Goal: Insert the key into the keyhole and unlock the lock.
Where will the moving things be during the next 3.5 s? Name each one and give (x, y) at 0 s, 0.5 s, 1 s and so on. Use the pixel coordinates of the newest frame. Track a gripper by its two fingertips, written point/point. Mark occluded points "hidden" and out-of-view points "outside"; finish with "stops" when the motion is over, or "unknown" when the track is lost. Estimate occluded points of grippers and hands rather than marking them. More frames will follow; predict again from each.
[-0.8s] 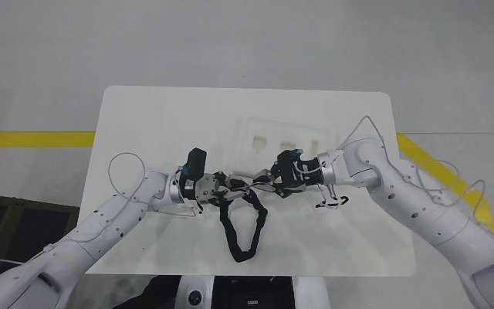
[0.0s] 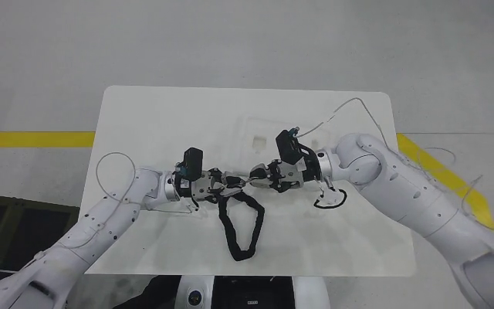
black chain lock: (241, 220) (231, 214) (221, 208) stops
small metal key: (249, 180) (228, 168) (206, 157) (209, 156) (213, 157) stops
robot's left gripper: (243, 181)/(243, 188) (220, 170)/(221, 176) (191, 159)/(194, 164) (195, 156)/(199, 164) (171, 120)/(192, 162) (148, 84)/(174, 132) (146, 73)/(170, 122) (146, 73)/(170, 122)
robot's right gripper: (249, 184)/(249, 183) (257, 199)/(253, 158) (270, 194)/(270, 149) (281, 189)/(284, 145) (290, 166)/(303, 123) (327, 133)/(356, 96) (342, 127)/(375, 91) (342, 127)/(375, 91)

